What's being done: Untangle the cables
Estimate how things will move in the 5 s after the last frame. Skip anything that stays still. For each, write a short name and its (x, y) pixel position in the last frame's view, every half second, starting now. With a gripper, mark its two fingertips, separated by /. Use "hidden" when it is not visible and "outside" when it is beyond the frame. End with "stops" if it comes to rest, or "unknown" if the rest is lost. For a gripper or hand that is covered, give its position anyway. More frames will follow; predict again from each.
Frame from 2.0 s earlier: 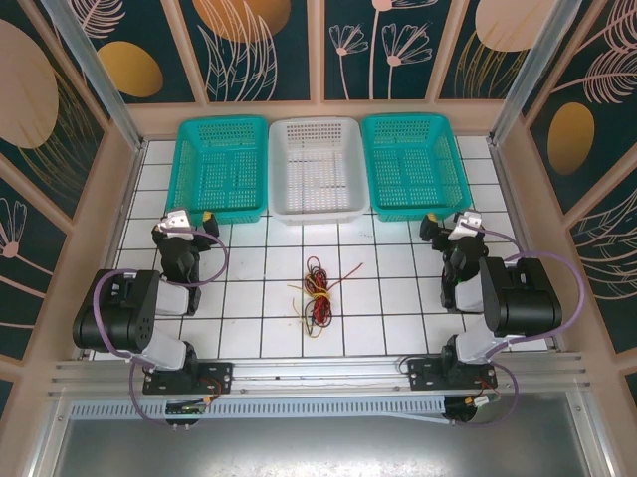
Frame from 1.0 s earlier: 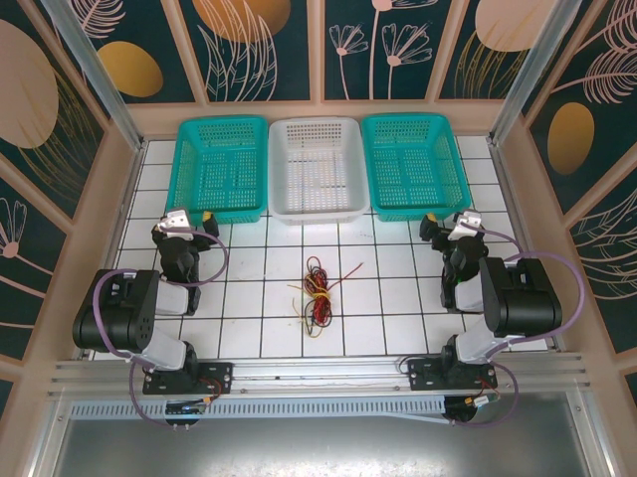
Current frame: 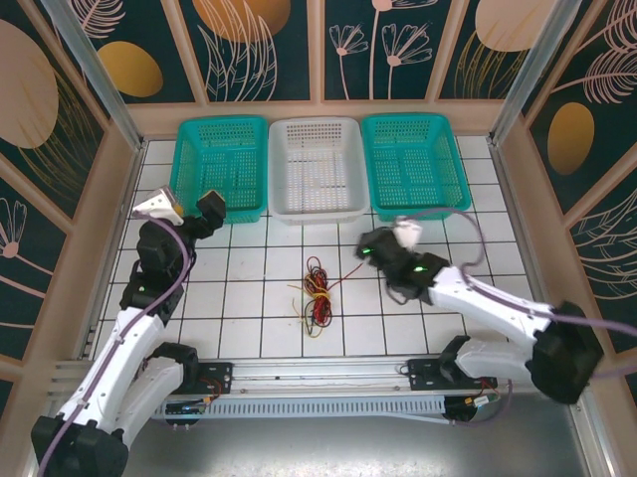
tangled bundle of red, black and yellow cables: (317, 296) (317, 296) (317, 296) (315, 262) (312, 229) (287, 229) (281, 234) (282, 230) (280, 220) stops
yellow cable: (316, 295) (316, 295) (316, 295) (313, 263) (311, 232) (286, 231) (280, 236) (280, 231) (276, 220) stops
black cable: (317, 295) (317, 295) (317, 295) (314, 262) (311, 229) (286, 228) (280, 233) (281, 229) (278, 219) stops
robot's left gripper: (181, 206)/(212, 193) (204, 209)/(230, 193) (211, 212)/(234, 197) (217, 215)/(240, 201) (246, 209)/(264, 202) (262, 201)/(272, 202) (270, 208)/(276, 208) (279, 210)/(281, 210) (268, 194)/(270, 193) (260, 196)/(262, 195) (262, 201)/(264, 200)
robot's right gripper: (370, 242)/(404, 255) (309, 294)/(334, 291) (315, 302)/(337, 300) (321, 301)/(325, 301) (321, 236)/(324, 236) (296, 232)/(299, 232) (288, 237)/(292, 236) (291, 237)/(296, 236) (313, 235)/(342, 231) (331, 203)/(371, 209) (309, 189)/(337, 189)

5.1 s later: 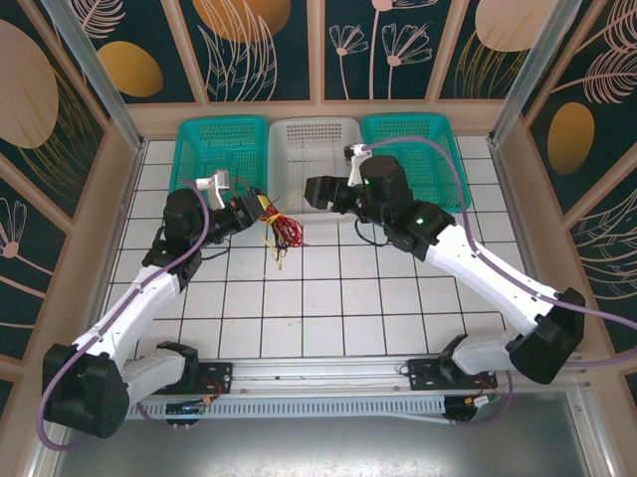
tangled bundle of red, black and yellow cables: (278, 224) (278, 227) (279, 230) (282, 229) (282, 214) (268, 189) (253, 175) (248, 185) (250, 196) (254, 189) (258, 182)
yellow cable: (273, 223) (274, 226) (276, 228) (280, 226) (281, 214) (268, 197) (254, 189) (253, 195) (255, 202) (259, 198) (263, 194)
black cable: (276, 222) (276, 225) (277, 228) (280, 227) (280, 212) (266, 188) (252, 174) (248, 184) (250, 196) (253, 188) (257, 180)
robot's left gripper: (263, 201)/(265, 200) (265, 205)/(267, 204) (267, 207)/(269, 206) (273, 206)/(274, 206) (273, 191)/(274, 191) (248, 161)/(247, 161) (226, 151)/(226, 150) (222, 168)/(223, 167) (232, 183)/(234, 182) (256, 196)/(257, 196) (263, 188)/(262, 189)
robot's right gripper: (307, 185)/(333, 185) (286, 200)/(309, 196) (293, 209)/(296, 208) (303, 200)/(303, 200) (315, 191)/(315, 191) (293, 207)/(293, 207) (278, 222)/(278, 222) (277, 220)/(277, 220) (266, 196)/(266, 196) (303, 143)/(303, 143) (323, 172)/(323, 172)

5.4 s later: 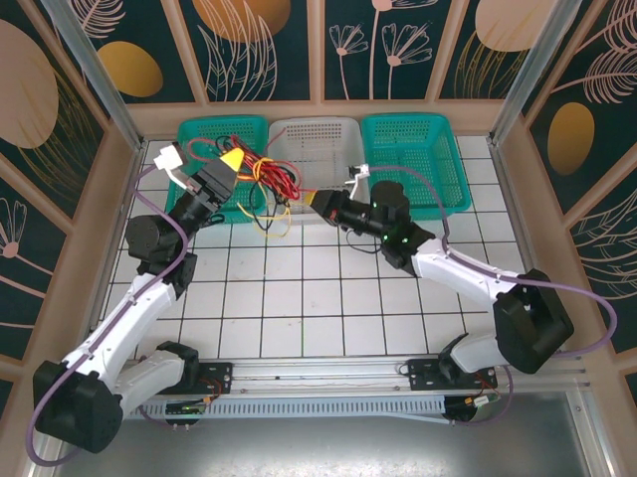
tangled bundle of red, black and yellow cables: (262, 176) (249, 161) (250, 185) (266, 205) (260, 184) (232, 138) (211, 136) (241, 195) (262, 247) (271, 263) (293, 277)
yellow cable: (266, 191) (257, 182) (255, 182) (275, 176) (275, 187) (250, 186) (251, 178) (284, 185) (378, 152) (382, 163) (374, 173)
black cable: (260, 174) (248, 161) (250, 185) (263, 205) (257, 183) (232, 138) (213, 138) (241, 197) (261, 247) (269, 263) (294, 277)
robot's left gripper: (240, 150)/(239, 150) (214, 130)/(215, 129) (221, 170)/(223, 168) (254, 189)/(254, 189) (237, 159)/(237, 161) (203, 118)/(203, 117) (177, 125)/(179, 124) (218, 178)/(220, 178) (242, 226)/(243, 227) (251, 241)/(252, 240) (281, 257)/(285, 254)
robot's right gripper: (307, 199)/(307, 199) (277, 216)/(277, 216) (278, 169)/(278, 169) (344, 117)/(345, 117) (341, 180)/(342, 180) (279, 256)/(279, 256) (301, 225)/(301, 225) (359, 130)/(359, 130) (442, 123)/(442, 123) (449, 132)/(449, 132) (447, 134)/(448, 134)

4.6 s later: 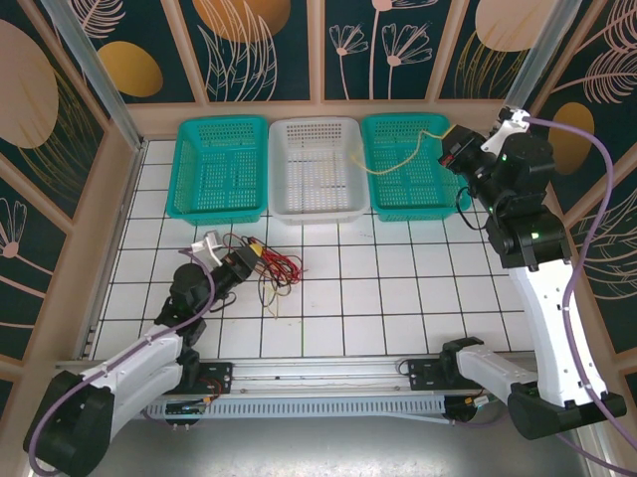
tangled bundle of red, black and yellow cables: (273, 266) (298, 279) stops
yellow cable: (383, 165) (371, 175) (368, 175) (343, 194) (328, 206) (323, 206) (320, 202) (320, 186) (304, 170) (268, 164) (232, 158)
black cable: (271, 266) (300, 280) (309, 273) stops
robot's left gripper: (257, 247)/(258, 247) (283, 255)/(293, 249) (268, 243)/(291, 234) (239, 179)/(273, 181) (272, 162)/(304, 172) (288, 200)/(303, 193) (292, 202)/(300, 197) (272, 187)/(272, 187) (242, 177)/(242, 176) (192, 160)/(192, 160) (191, 167)/(188, 157)
robot's right gripper: (450, 130)/(450, 130) (448, 134)/(448, 134) (441, 136)/(441, 136) (399, 141)/(399, 141) (374, 140)/(374, 140) (371, 141)/(372, 141) (367, 144)/(368, 144) (403, 140)/(403, 140) (416, 130)/(431, 139) (415, 138)/(429, 147) (412, 141)/(425, 150)

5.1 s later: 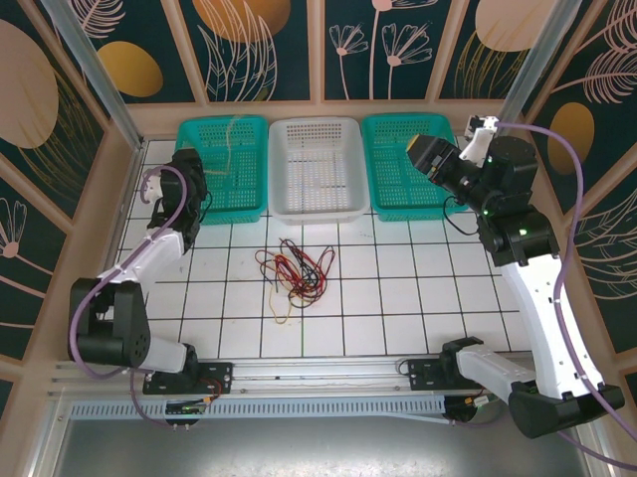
tangled bundle of red, black and yellow cables: (297, 275) (297, 275) (297, 275) (297, 275) (297, 275) (296, 271) (296, 267) (295, 264) stops
yellow cable: (225, 157) (237, 165) stops
black cable: (307, 269) (307, 269) (307, 269) (307, 269) (307, 268) (308, 260) (309, 251) (311, 231) (316, 191) (324, 180) (329, 169)
robot's left gripper: (193, 172)/(189, 153) (197, 169)/(194, 141) (209, 175)/(222, 162) (263, 254)/(277, 247) (266, 260)/(280, 254) (268, 260)/(281, 254) (276, 253)/(287, 248) (287, 247)/(296, 243) (289, 248)/(297, 244) (282, 234)/(297, 228) (296, 215)/(302, 207)
robot's right gripper: (411, 142)/(425, 150) (393, 147)/(407, 154) (328, 221)/(344, 223) (317, 253)/(330, 255) (316, 250)/(327, 252) (315, 258)/(324, 260) (318, 250)/(318, 250) (317, 210)/(317, 210) (321, 172)/(321, 172) (331, 159)/(331, 159) (332, 148)/(332, 148)

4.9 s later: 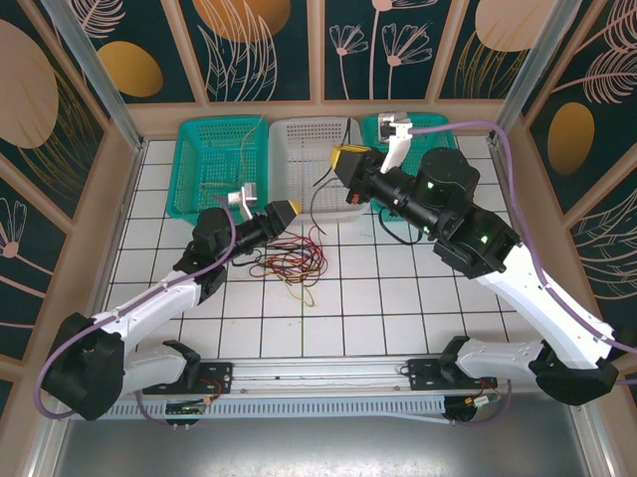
black cable: (330, 171) (323, 162) (297, 156) (304, 154) (312, 151) (318, 149) (317, 151) (344, 129) (395, 111) (405, 152) (399, 175)
robot's left gripper: (293, 215)/(300, 207) (303, 222)/(308, 213) (308, 226)/(313, 218) (306, 222)/(311, 213) (308, 219)/(311, 216) (306, 223)/(306, 223) (293, 222)/(293, 222) (287, 210)/(302, 206) (253, 213)/(273, 202) (249, 221)/(269, 208) (254, 224)/(274, 212)
robot's right gripper: (334, 151)/(334, 151) (313, 134)/(313, 134) (296, 136)/(296, 136) (296, 132)/(296, 132) (296, 132)/(296, 132) (329, 99)/(329, 99) (323, 107)/(323, 107) (337, 101)/(337, 101) (418, 39)/(418, 39) (396, 143)/(406, 151) (387, 175)/(392, 176)

